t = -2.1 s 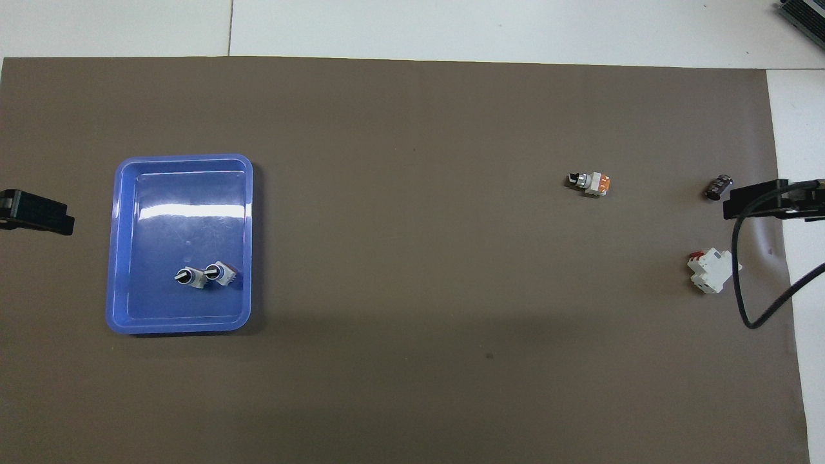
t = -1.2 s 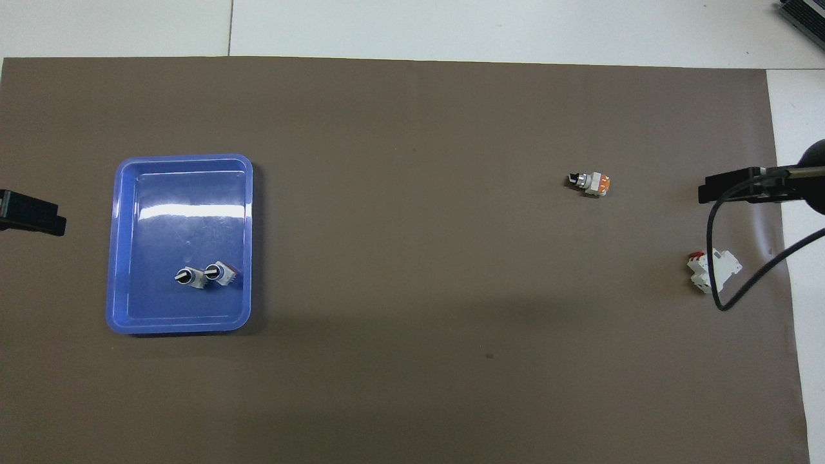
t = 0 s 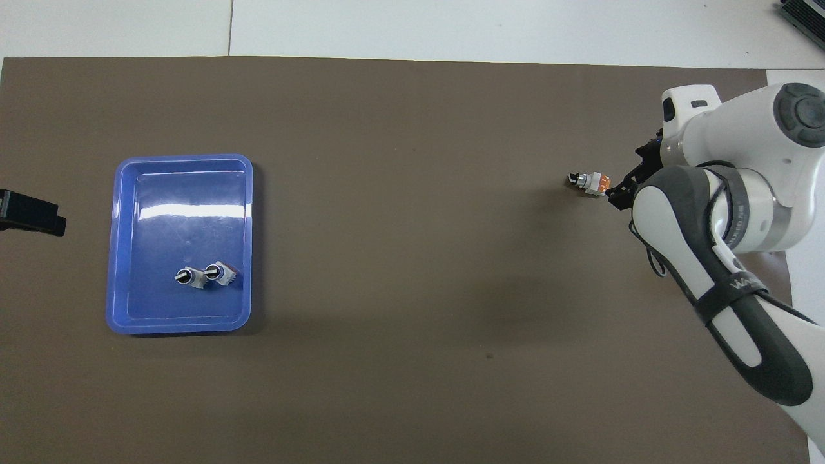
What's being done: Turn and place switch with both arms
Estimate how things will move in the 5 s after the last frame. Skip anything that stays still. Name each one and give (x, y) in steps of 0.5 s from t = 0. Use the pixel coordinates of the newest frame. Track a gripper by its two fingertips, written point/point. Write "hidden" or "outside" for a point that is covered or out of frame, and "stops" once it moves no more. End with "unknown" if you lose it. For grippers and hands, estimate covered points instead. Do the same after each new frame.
white and orange rotary switch with black knob: (589, 183) (589, 183) (551, 174) (510, 164) (457, 160) (382, 175) (336, 208) (316, 225) (307, 232) (297, 240) (293, 244)
robot's left gripper: (55, 226)/outside (55, 226)/outside (55, 226)/outside (56, 226)/outside (83, 233)/(7, 228) (151, 229)/(79, 221) (172, 221)/(111, 224) (198, 194)/(148, 223) (249, 182)/(206, 223) (278, 204)/(244, 236) (272, 224)/(249, 246)
robot's right gripper: (613, 165)/(595, 205) (601, 172)/(588, 207) (586, 182)/(582, 201) (519, 161)/(516, 182) (454, 148)/(450, 173) (385, 163)/(380, 193) (334, 202)/(332, 233) (318, 216)/(317, 247) (311, 219)/(310, 251) (300, 229)/(300, 261) (301, 230)/(300, 261)

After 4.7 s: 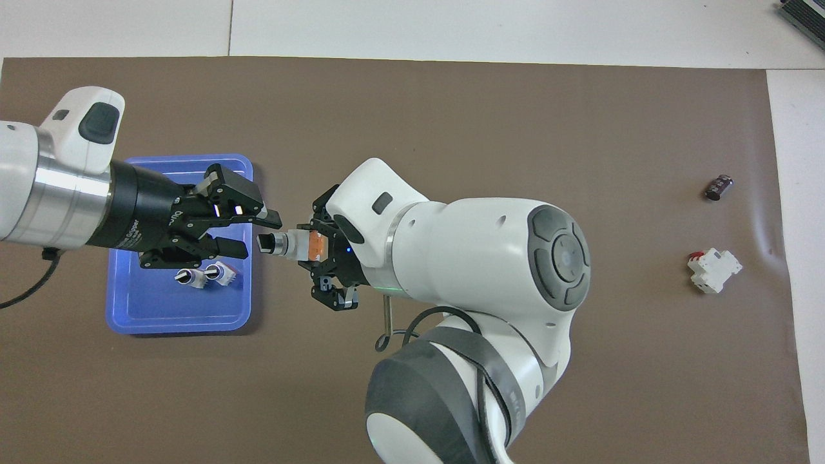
robot's left gripper: (276, 218)/(243, 248) (271, 224)/(252, 243) (273, 235)/(254, 253) (269, 231)/(260, 240) (272, 227)/(263, 237) (270, 230)/(265, 234) (259, 238)/(255, 237) (260, 241)/(257, 237) (254, 244)/(252, 238) stops

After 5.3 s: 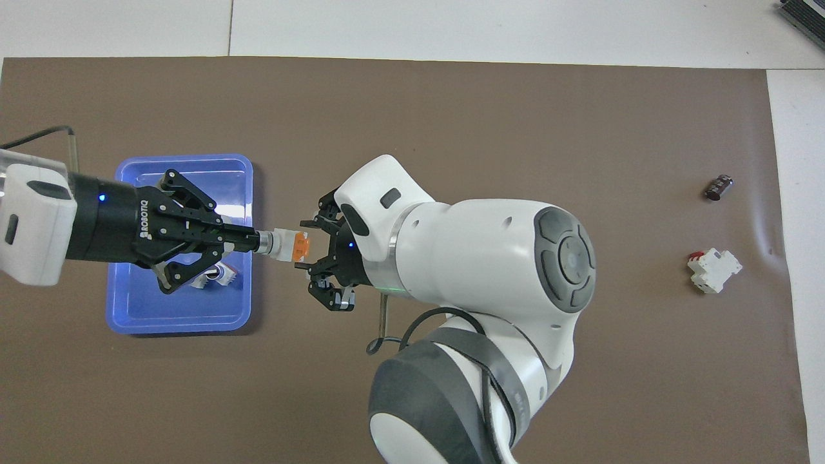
white and orange rotary switch with black knob: (277, 244) (247, 231) (224, 225) (197, 226) (188, 229) (203, 232) stops
robot's left gripper: (248, 242)/(247, 235) (218, 229)/(217, 223) (195, 225)/(193, 218) (161, 236)/(159, 230) (175, 223)/(173, 218) (192, 233)/(188, 224) (180, 237)/(153, 193) (171, 246)/(119, 224) (122, 218)/(53, 202) (110, 198)/(35, 193) (105, 216)/(29, 213)
robot's right gripper: (304, 225)/(299, 263) (345, 190)/(333, 258) (419, 144)/(394, 211) (509, 109)/(466, 164) (660, 114)/(598, 138) (799, 209)/(729, 213) (821, 234)/(747, 229) (819, 233)/(744, 230) (822, 229)/(745, 228) (815, 231)/(738, 231) (815, 231)/(739, 231)

